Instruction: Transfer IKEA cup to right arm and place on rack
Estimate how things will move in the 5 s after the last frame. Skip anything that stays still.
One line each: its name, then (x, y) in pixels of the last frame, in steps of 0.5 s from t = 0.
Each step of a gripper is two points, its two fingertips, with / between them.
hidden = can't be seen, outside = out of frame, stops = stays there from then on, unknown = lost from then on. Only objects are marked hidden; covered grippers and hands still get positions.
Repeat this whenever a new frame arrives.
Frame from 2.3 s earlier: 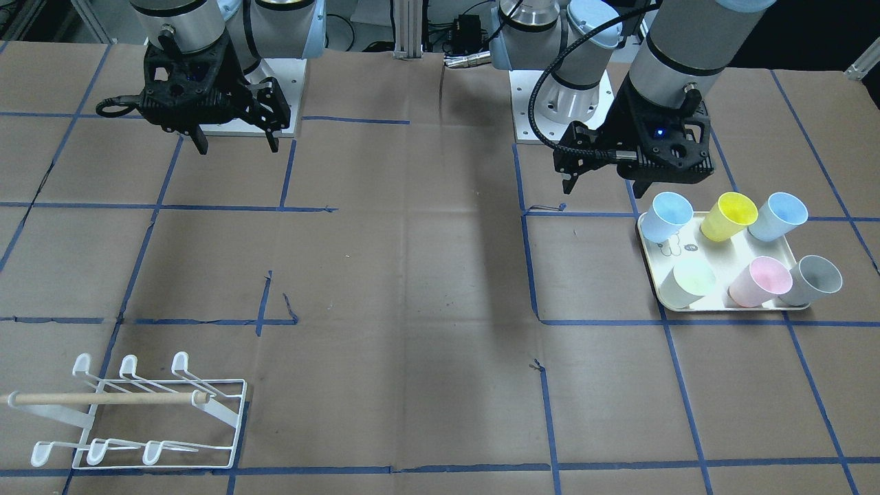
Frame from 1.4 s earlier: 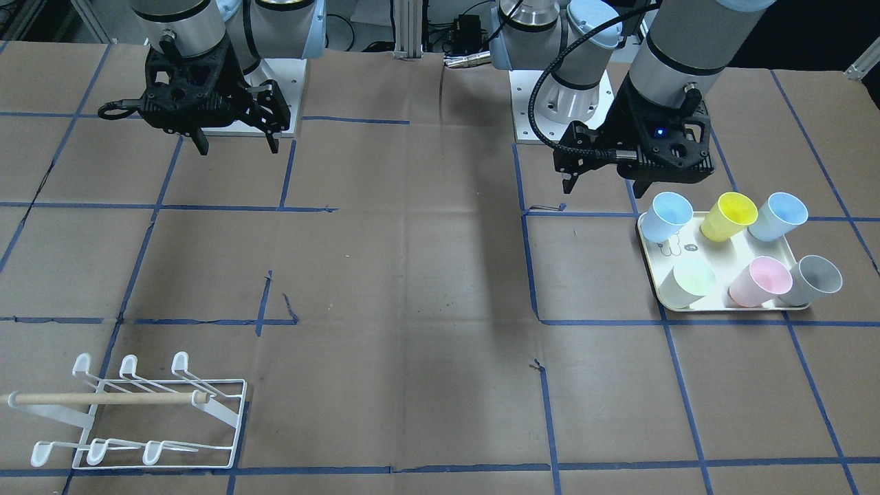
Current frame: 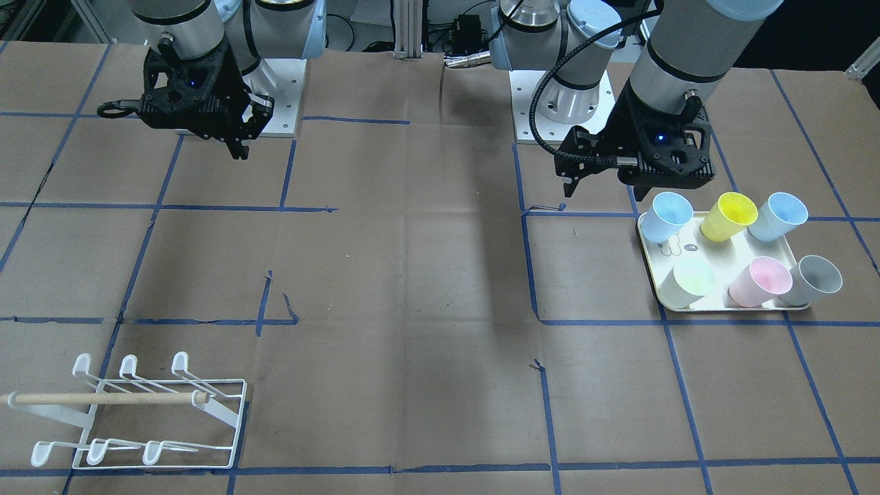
robot's left gripper: (634, 197)/(570, 194) (637, 194)/(573, 191) (638, 198)/(574, 195) (638, 198)/(574, 196) (638, 198)/(574, 196) (642, 197)/(578, 195) (703, 211)/(640, 209) (741, 225)/(682, 224) (738, 234)/(686, 235) (714, 243)/(666, 245) (704, 257)/(658, 259)
robot's right gripper: (246, 155)/(240, 155) (267, 150)/(216, 151) (272, 148)/(209, 149) (272, 148)/(209, 149) (272, 148)/(209, 149) (272, 148)/(209, 149) (272, 148)/(209, 149) (273, 149)/(210, 150) (274, 150)/(211, 151) (300, 157)/(239, 163) (307, 167)/(245, 176)

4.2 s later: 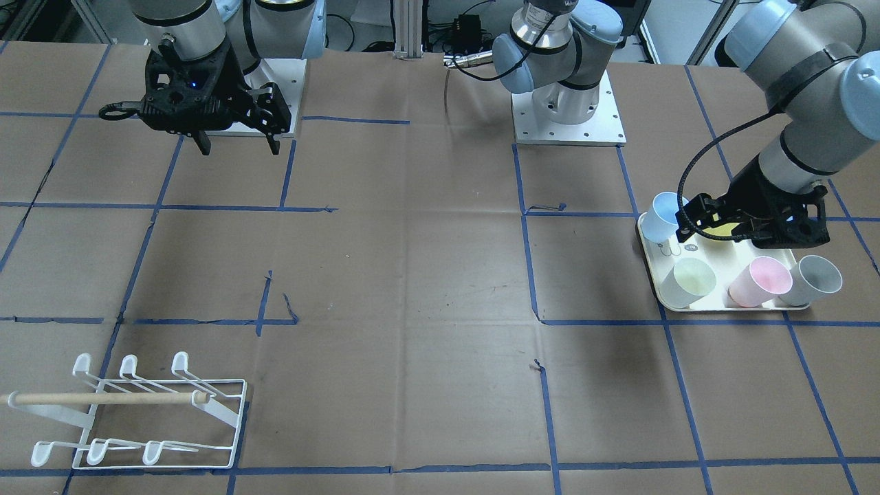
white plastic cup: (686, 283) (686, 283) (686, 283) (686, 283) (688, 283) (698, 281) (739, 271) (726, 289) (660, 338) (583, 330) (503, 308)
robot's left gripper: (725, 239)/(676, 240) (706, 248)/(660, 250) (703, 265)/(657, 267) (698, 273)/(653, 275) (683, 276)/(665, 277) (685, 276)/(684, 276) (737, 255)/(735, 255) (727, 265)/(725, 265) (659, 311)/(658, 310) (563, 321)/(562, 319) (495, 282)/(494, 280)
robot's right gripper: (282, 151)/(220, 153) (305, 164)/(244, 172) (322, 174)/(263, 188) (353, 185)/(300, 206) (348, 199)/(308, 206) (340, 209)/(316, 214) (330, 204)/(327, 215) (338, 194)/(337, 209) (342, 187)/(340, 205) stops

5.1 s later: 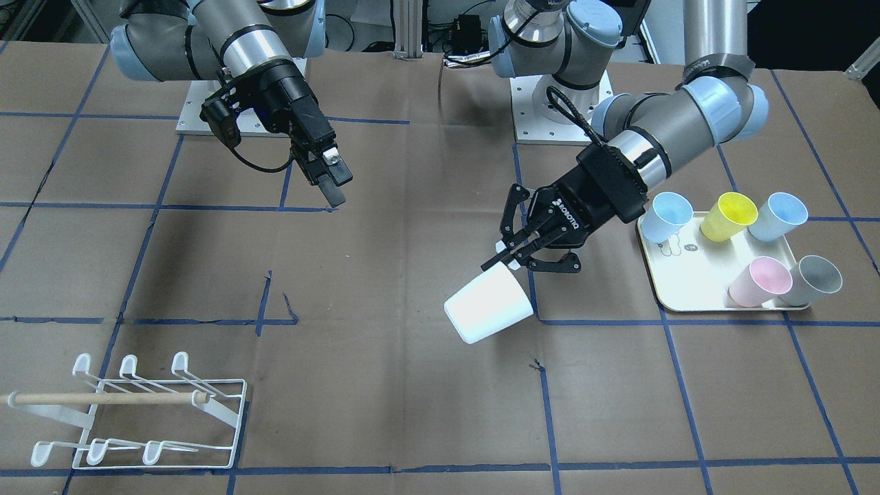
white plastic cup: (488, 304) (446, 262) (403, 220) (392, 208) stops
robot's left gripper: (484, 274)/(483, 272) (442, 234)/(441, 232) (399, 193)/(398, 192) (391, 177)/(390, 175) (392, 178)/(392, 177) (393, 179)/(392, 177) (393, 179)/(392, 177) (393, 179)/(392, 177) (394, 181)/(393, 179) (395, 181)/(394, 179) (410, 198)/(395, 173)
robot's right gripper: (345, 184)/(340, 203) (344, 185)/(340, 204) (345, 203)/(341, 218) (345, 217)/(343, 227) (349, 216)/(347, 226) (365, 214)/(360, 223) (376, 213)/(370, 221) (379, 214)/(373, 222) stops

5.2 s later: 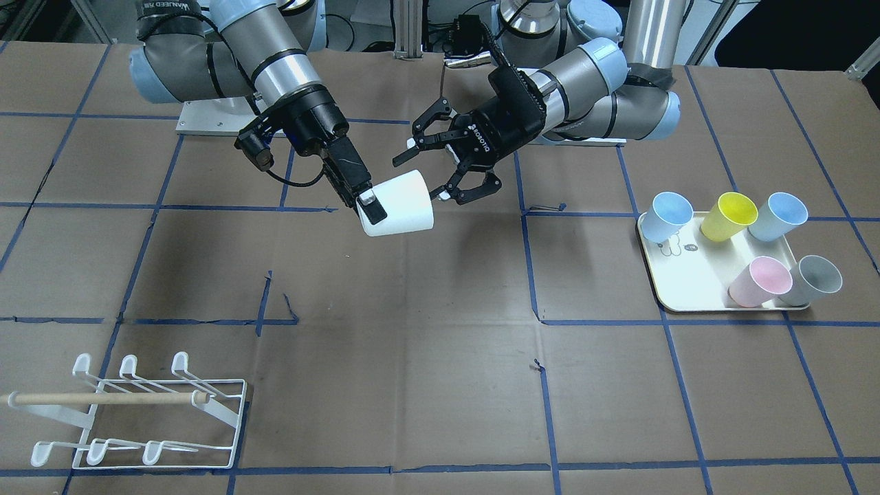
white plastic cup: (396, 205) (396, 204) (377, 217) (315, 263) (236, 321) (157, 380) (127, 415) (124, 437) (124, 456) (143, 455) (163, 454)
robot's left gripper: (419, 204)/(394, 165) (451, 213)/(415, 160) (517, 223)/(475, 173) (582, 290)/(532, 261) (595, 291)/(536, 282) (617, 225)/(554, 224) (621, 190)/(558, 190) (653, 181)/(592, 179) (706, 174)/(655, 171) (727, 179)/(680, 176) (709, 195)/(663, 193)
robot's right gripper: (380, 220)/(375, 226) (385, 218)/(380, 224) (371, 228)/(367, 234) (294, 258)/(280, 271) (211, 294)/(174, 306) (153, 378)/(94, 388) (117, 435)/(53, 443) (116, 463)/(55, 471) (134, 471)/(77, 478) (148, 469)/(93, 477) (161, 461)/(90, 470)

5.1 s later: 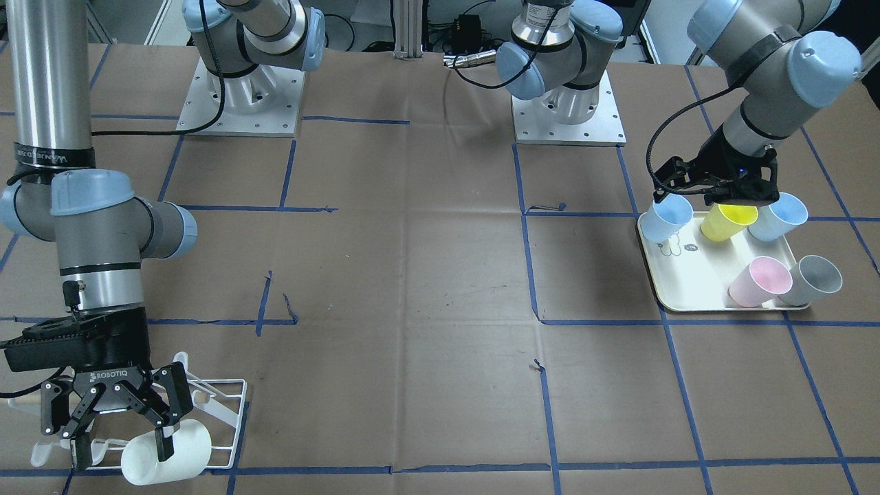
light blue plastic cup: (665, 217) (665, 217) (665, 217) (671, 217) (702, 219) (734, 220) (735, 255) (715, 300) (629, 357) (538, 322) (447, 286)
robot's left gripper: (705, 200)/(658, 198) (677, 210)/(633, 209) (672, 208)/(630, 207) (662, 209)/(641, 209) (660, 212)/(659, 212) (714, 208)/(713, 208) (758, 214)/(756, 213) (708, 282)/(706, 281) (621, 327)/(620, 325) (524, 318)/(523, 316) (443, 263)/(442, 261)
robot's right gripper: (163, 459)/(88, 469) (168, 454)/(88, 466) (182, 406)/(96, 422) (198, 317)/(135, 332) (243, 255)/(208, 274) (273, 239)/(260, 255) (274, 235)/(276, 250) stops

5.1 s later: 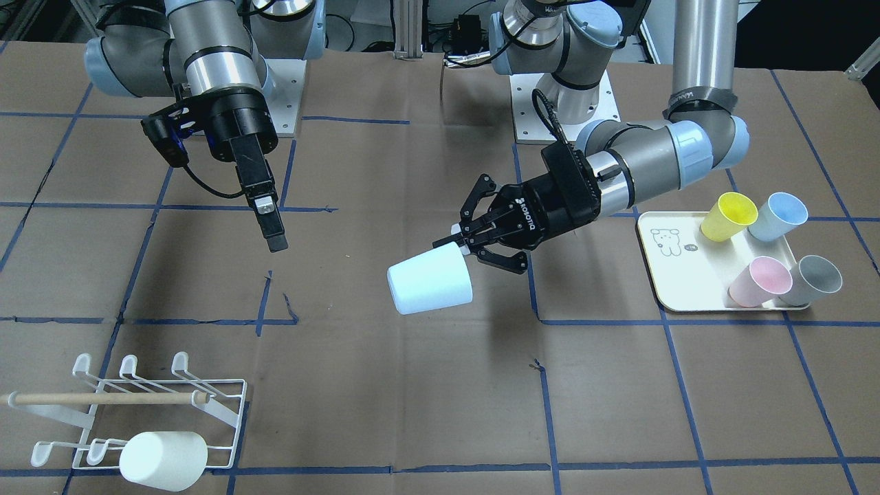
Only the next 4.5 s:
light blue plastic cup: (430, 279) (413, 262) (403, 254) stops
robot's left gripper: (436, 254)/(435, 252) (415, 231)/(415, 229) (405, 227)/(404, 225) stops
robot's right gripper: (275, 237)/(281, 250) (280, 236)/(286, 248) (317, 228)/(320, 238) (345, 221)/(347, 229) (361, 218)/(360, 226) (373, 236)/(371, 242) (381, 252)/(378, 253) (390, 262)/(386, 263) (392, 268)/(388, 267) (394, 270)/(390, 269)

